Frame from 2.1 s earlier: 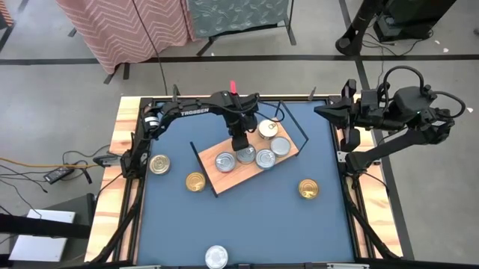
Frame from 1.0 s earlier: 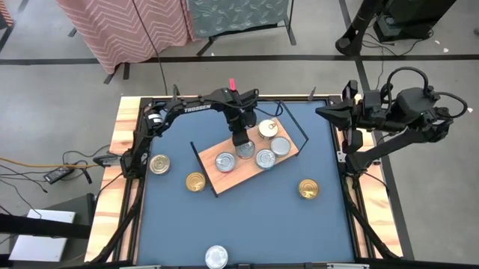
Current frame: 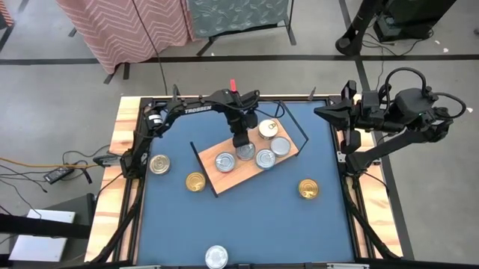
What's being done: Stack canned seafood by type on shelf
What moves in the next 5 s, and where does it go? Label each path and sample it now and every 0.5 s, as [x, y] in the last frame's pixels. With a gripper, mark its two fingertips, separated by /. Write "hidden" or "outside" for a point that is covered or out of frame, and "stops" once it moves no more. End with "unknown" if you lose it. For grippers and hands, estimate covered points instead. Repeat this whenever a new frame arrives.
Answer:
silver can with red label: [245, 151] [245, 150] [245, 149] [245, 149] [245, 149] [245, 150] [245, 152] [245, 155] [246, 159] stops
robot's left gripper: [245, 142]/[245, 142] [245, 140]/[245, 140] [245, 139]/[245, 139] [246, 146]/[246, 146] [247, 150]/[247, 150] [248, 154]/[248, 154] [249, 156]/[249, 156] [248, 164]/[248, 164] [248, 171]/[248, 171] [257, 160]/[257, 160] [245, 157]/[245, 157]
robot's right gripper: [314, 111]/[314, 111] [314, 111]/[314, 111] [312, 114]/[312, 113] [311, 115]/[311, 115] [312, 120]/[312, 120] [314, 125]/[314, 125] [316, 129]/[316, 129] [316, 131]/[316, 130] stops

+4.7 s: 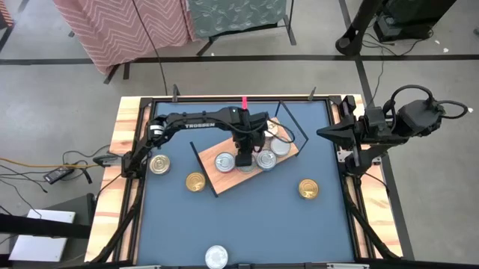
robot's left gripper: [249, 156]/[249, 156] [246, 157]/[246, 157] [247, 152]/[247, 152] [246, 153]/[246, 153] [244, 154]/[244, 154] [244, 150]/[244, 150] stops

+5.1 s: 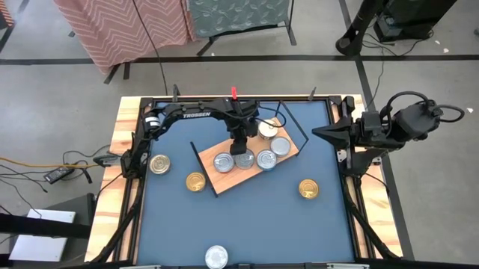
silver can with red label: [244, 158] [248, 151] [252, 144] [255, 140] stops
robot's left gripper: [244, 150]/[244, 150] [245, 149]/[245, 149] [244, 146]/[244, 146] [241, 131]/[242, 135] [247, 127]/[249, 136] [253, 127]/[257, 137] [255, 132]/[257, 143] [257, 123]/[262, 135] [252, 134]/[259, 145] [252, 130]/[259, 140] [253, 132]/[258, 139]
robot's right gripper: [312, 132]/[312, 131] [311, 135]/[311, 134] [311, 136]/[311, 135] [311, 136]/[311, 135] [312, 126]/[312, 126] [333, 99]/[333, 99] [337, 97]/[337, 96] stops

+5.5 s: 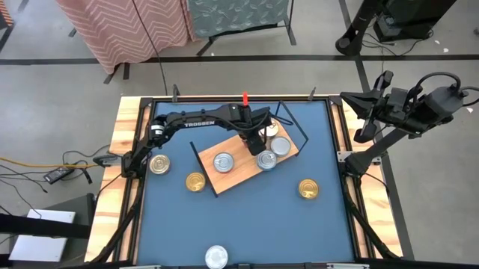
silver can with red label: [252, 139] [246, 138] [238, 137] hidden hidden [222, 158] hidden hidden hidden hidden hidden
robot's left gripper: [251, 133]/[255, 139] [246, 132]/[249, 139] [237, 132]/[239, 140] [238, 143]/[240, 151] [226, 146]/[228, 155] [217, 157]/[221, 165] [221, 151]/[224, 159] [222, 152]/[224, 160] [222, 153]/[224, 160] [219, 154]/[222, 165] [221, 155]/[225, 168]
robot's right gripper: [338, 97]/[339, 96] [338, 97]/[339, 96] [339, 96]/[339, 96] [342, 91]/[342, 90] [344, 89]/[344, 89] [351, 94]/[351, 93] stops

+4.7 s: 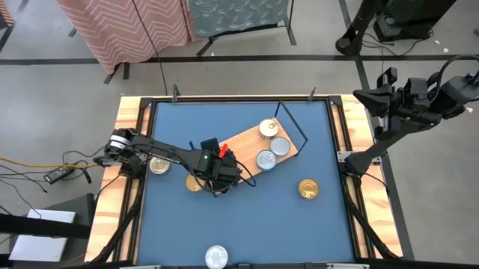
silver can with red label: hidden hidden hidden hidden [223, 158] [223, 158] [223, 158] [224, 158] [228, 158] [235, 156] [236, 156]
silver-lidded can with pink label: hidden hidden hidden hidden [223, 162] [223, 162] [223, 162] [224, 163] [228, 162] [235, 160] [236, 159]
robot's left gripper: [219, 155]/[222, 166] [218, 153]/[222, 165] [228, 165]/[228, 166] [215, 164]/[215, 164] [209, 161]/[209, 161] [212, 160]/[212, 160] [213, 158]/[213, 158] [209, 163]/[209, 163] [214, 164]/[214, 164] [223, 163]/[223, 163] [222, 175]/[222, 175]
robot's right gripper: [351, 95]/[351, 95] [351, 97]/[351, 97] [350, 113]/[350, 113] [349, 139]/[348, 138] [352, 150]/[351, 149] [360, 152]/[359, 152] [369, 157]/[368, 157] [380, 161]/[380, 160] [386, 156]/[385, 156] [393, 158]/[392, 158] [390, 162]/[390, 161]

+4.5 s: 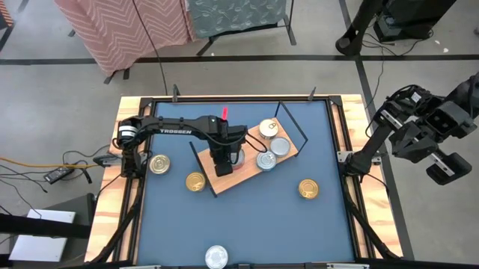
silver can with red label: [235, 156] [236, 156] [238, 155] [241, 153] [243, 150] [245, 147] [247, 145] [248, 143] stops
silver-lidded can with pink label: [235, 160] [236, 159] [238, 159] [241, 156] [243, 153] [245, 151] [247, 148] stops
robot's left gripper: [223, 163]/[223, 163] [222, 175]/[222, 175] [228, 173]/[228, 173] [233, 165]/[233, 165] [238, 160]/[238, 160] [242, 158]/[242, 158] [245, 153]/[245, 153] [247, 154]/[247, 154] [258, 137]/[258, 137] [200, 122]/[200, 122] [183, 155]/[183, 155]
robot's right gripper: [393, 158]/[392, 158] [390, 162]/[390, 161] [395, 164]/[395, 163] [396, 164]/[396, 164] [393, 167]/[392, 166] [390, 174]/[390, 173] [390, 175]/[389, 175] [388, 176]/[388, 175] [358, 159]/[358, 158] [322, 194]/[322, 193] [295, 160]/[295, 159]

